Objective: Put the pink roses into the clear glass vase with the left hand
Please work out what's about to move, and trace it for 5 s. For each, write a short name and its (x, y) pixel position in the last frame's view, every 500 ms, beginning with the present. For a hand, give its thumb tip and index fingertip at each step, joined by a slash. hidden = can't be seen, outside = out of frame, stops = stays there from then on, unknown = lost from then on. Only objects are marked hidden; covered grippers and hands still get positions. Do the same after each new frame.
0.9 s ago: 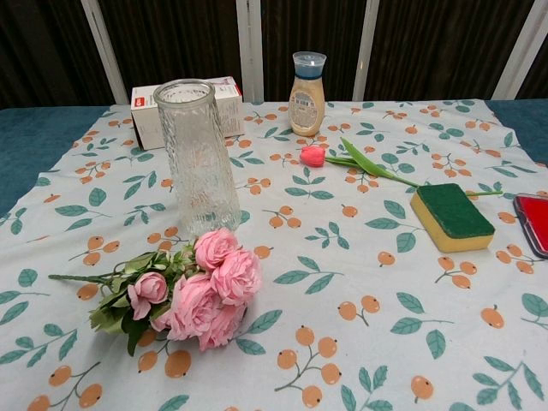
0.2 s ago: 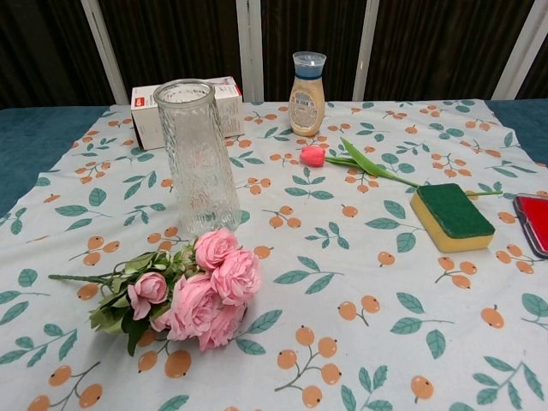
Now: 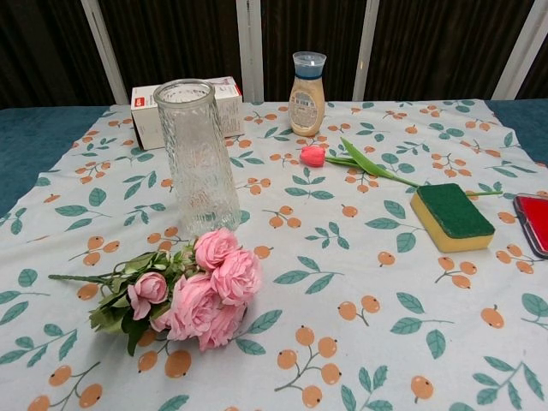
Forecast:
pink rose bouquet: (176, 291) (176, 291) (176, 291) (180, 293) (197, 284) (220, 170) (185, 63) (152, 17) (175, 21) (223, 11) (237, 30)
left robot hand: outside (51, 289)/(122, 176) (141, 327)/(199, 215) (188, 342)/(247, 237) (200, 333)/(253, 236) (210, 207)/(265, 107) outside outside outside outside outside

